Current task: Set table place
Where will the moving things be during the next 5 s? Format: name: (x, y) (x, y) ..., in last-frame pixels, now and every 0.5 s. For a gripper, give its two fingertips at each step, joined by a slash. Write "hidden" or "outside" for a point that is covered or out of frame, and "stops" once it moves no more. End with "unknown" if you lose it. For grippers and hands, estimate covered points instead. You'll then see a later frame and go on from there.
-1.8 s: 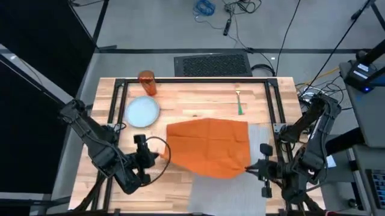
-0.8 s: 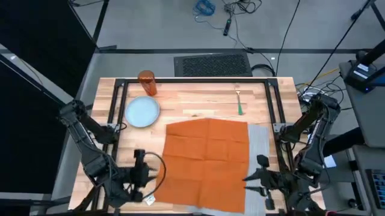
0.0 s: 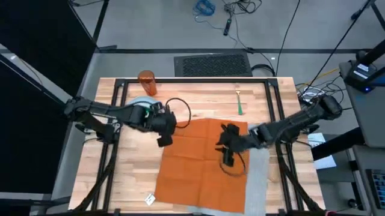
left gripper: (170, 120)/(170, 129) (170, 122)/(168, 130) (179, 132)/(177, 139) (179, 133)/(177, 140) (179, 134)/(176, 141) (179, 135)/(176, 142) (177, 136)/(175, 142) (177, 138)/(174, 145) (177, 142)/(172, 150) (176, 146)/(171, 154) (176, 148)/(171, 157)
right gripper: (215, 144)/(215, 149) (218, 121)/(218, 127) (220, 112)/(221, 119) (215, 112)/(217, 118) (211, 111)/(213, 117) (206, 110)/(209, 116) (205, 111)/(209, 117) (206, 115)/(209, 121) (206, 117)/(209, 122) (205, 120)/(207, 122) (205, 119)/(205, 120)

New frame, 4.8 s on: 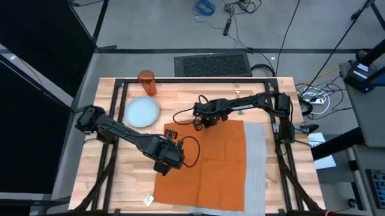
orange cloth napkin: (202, 163) (198, 150) (196, 135) (198, 129) stops
gray placemat: (229, 168) (226, 160) (224, 154) stops
left gripper: (176, 148)/(171, 157) (176, 148)/(171, 157) (177, 148)/(172, 156) (180, 147)/(175, 156) (185, 149)/(182, 157) (194, 151)/(189, 159) (201, 153)/(195, 161) (203, 153)/(196, 160) (201, 152)/(195, 159) (199, 152)/(194, 157) (198, 153)/(194, 157)
right gripper: (205, 121)/(206, 122) (202, 108)/(203, 109) (202, 93)/(202, 95) (205, 88)/(205, 89) (205, 88)/(205, 89) (205, 87)/(205, 89) (205, 87)/(205, 88) (205, 85)/(206, 86) stops

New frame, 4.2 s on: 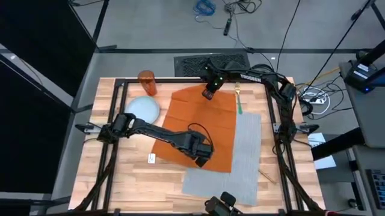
orange cloth napkin: (198, 128) (198, 128) (198, 128) (198, 128) (198, 128) (197, 127) (197, 126) (201, 120) (203, 113) (203, 105) (202, 100)
left gripper: (200, 151)/(194, 158) (199, 152)/(194, 157) (198, 153)/(194, 156) (196, 154)/(195, 155) (195, 156)/(194, 157) (195, 157)/(193, 158) (193, 157)/(192, 158) (191, 156)/(190, 157) (190, 149)/(189, 150) (185, 134)/(183, 135) (175, 118)/(175, 120)
right gripper: (206, 84)/(207, 85) (206, 84)/(207, 85) (206, 83)/(207, 84) (206, 83)/(207, 84) (207, 82)/(207, 83) (207, 80)/(208, 82) (210, 76)/(210, 77) (214, 70)/(214, 71) (216, 68)/(217, 69) (224, 64)/(225, 65) (230, 66)/(231, 67)

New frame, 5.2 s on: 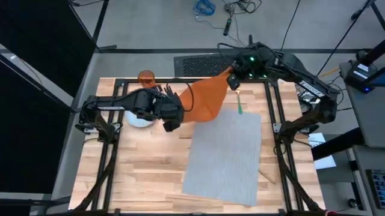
orange cloth napkin: (201, 98) (200, 96) (199, 93) (199, 91) (199, 90) (200, 96) (201, 105) (202, 109) (202, 108) (202, 107) (202, 105)
left gripper: (172, 112)/(171, 113) (170, 101)/(169, 102) (167, 90)/(166, 91) (164, 83)/(163, 84) (162, 83)/(162, 84) (167, 91)/(166, 92) (166, 102)/(166, 103) (167, 105)/(166, 106) (169, 101)/(168, 102) (170, 96)/(169, 97) (171, 90)/(170, 91)
right gripper: (231, 68)/(232, 70) (234, 71)/(234, 73) (236, 74)/(237, 76) (238, 76)/(238, 77) (238, 76)/(238, 77) (235, 80)/(236, 81) (235, 89)/(236, 90) (238, 96)/(238, 97) (238, 96)/(238, 98) (236, 93)/(237, 95) (235, 88)/(236, 89)

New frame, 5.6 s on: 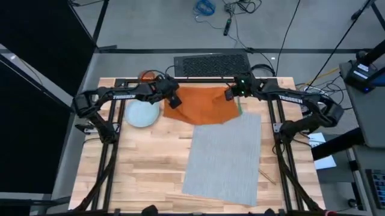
left gripper: (175, 88)/(174, 89) (176, 88)/(176, 89) (177, 89)/(177, 90) (177, 89)/(178, 91) (180, 87)/(182, 90) (183, 85)/(186, 90) (185, 83)/(189, 89) (185, 82)/(189, 89) (183, 82)/(187, 90) (183, 85)/(186, 93) (185, 89)/(187, 97)
right gripper: (229, 86)/(230, 88) (230, 86)/(230, 87) (230, 86)/(231, 87) (230, 85)/(231, 86) (230, 84)/(232, 87) (230, 82)/(233, 87) (229, 82)/(233, 87) (229, 81)/(232, 87) (228, 78)/(231, 85) (225, 77)/(229, 83) (222, 76)/(227, 82)

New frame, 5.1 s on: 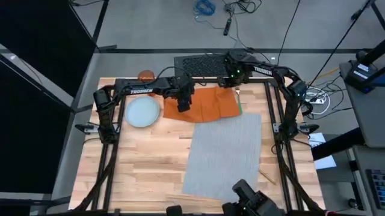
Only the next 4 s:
gray placemat: (224, 154) (224, 154) (224, 154) (224, 154) (224, 154) (218, 155) (207, 152) (203, 149) (203, 149)
left gripper: (185, 89)/(187, 98) (187, 107)/(186, 116) (194, 129)/(191, 137) (196, 145)/(192, 153) (197, 154)/(193, 162) (191, 153)/(187, 160) (181, 145)/(178, 153) (178, 137)/(175, 144) (176, 142)/(173, 150)
right gripper: (221, 76)/(226, 82) (217, 91)/(222, 97) (219, 127)/(223, 133) (226, 146)/(229, 152) (231, 159)/(233, 166) (226, 165)/(229, 171) (211, 166)/(214, 172) (209, 157)/(212, 164) (219, 141)/(221, 147)

